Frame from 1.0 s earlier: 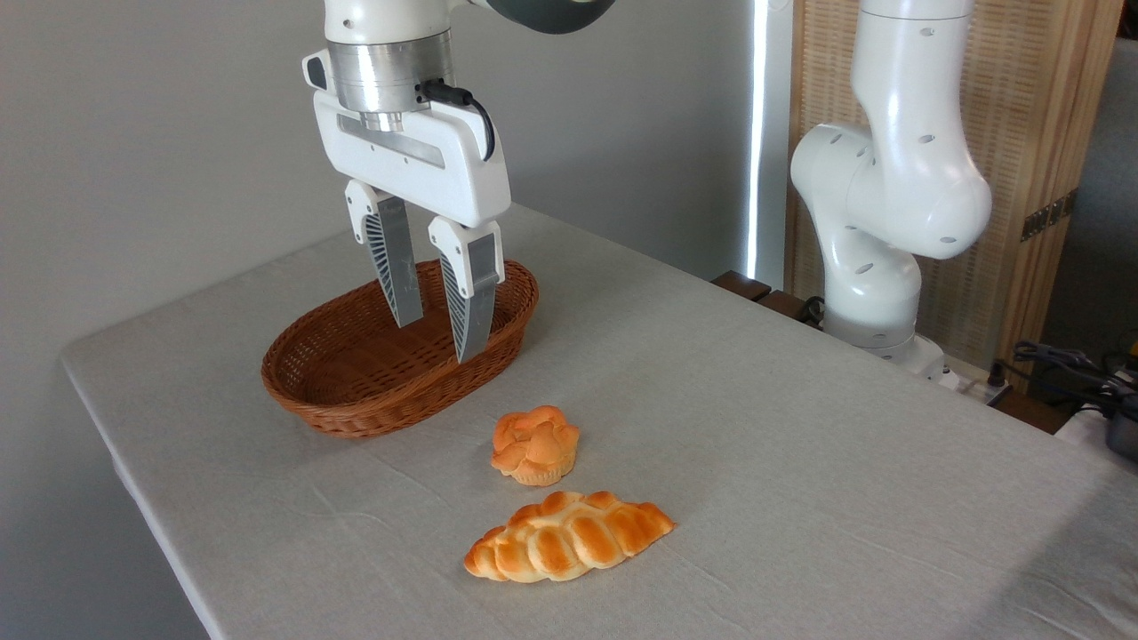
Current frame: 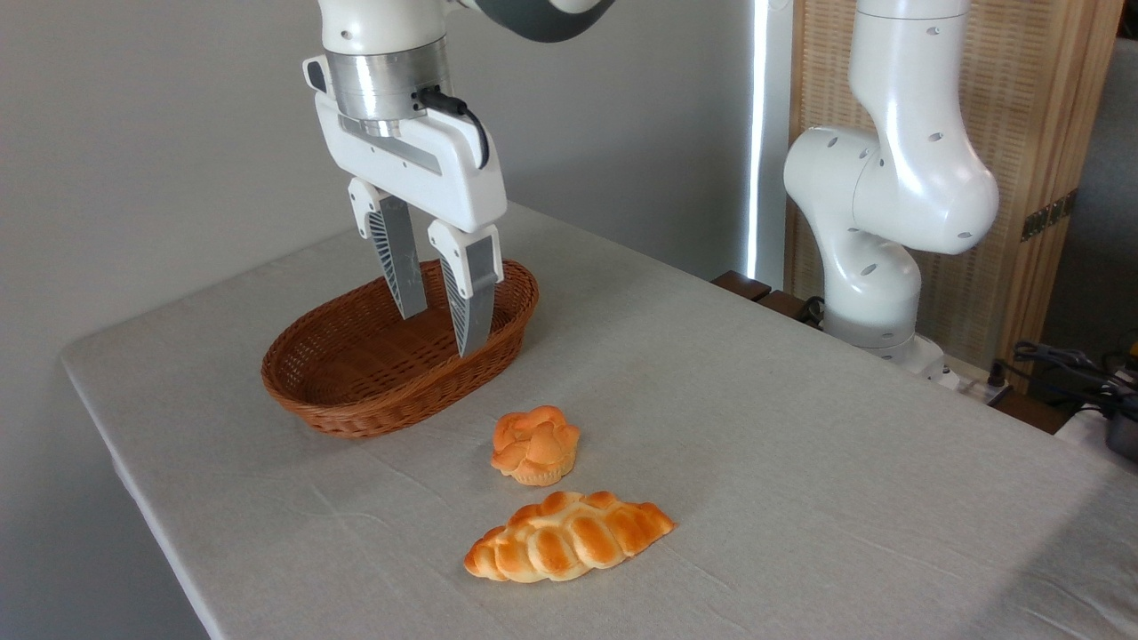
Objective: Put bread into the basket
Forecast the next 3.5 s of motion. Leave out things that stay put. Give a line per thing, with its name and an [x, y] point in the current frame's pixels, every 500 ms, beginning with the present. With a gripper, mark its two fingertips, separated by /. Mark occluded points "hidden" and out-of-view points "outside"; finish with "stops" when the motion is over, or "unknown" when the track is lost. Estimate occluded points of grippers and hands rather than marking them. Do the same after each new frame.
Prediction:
small round bread roll: [535, 444] [535, 444] [535, 444] [535, 444] [521, 430] [519, 428] [458, 380] [396, 331]
robot gripper: [414, 315]/[473, 354] [416, 316]/[476, 355] [436, 327]/[493, 366] [496, 396]/[549, 441] [503, 420]/[544, 459] [505, 421]/[537, 453] [446, 372]/[470, 401] [388, 322]/[404, 350]

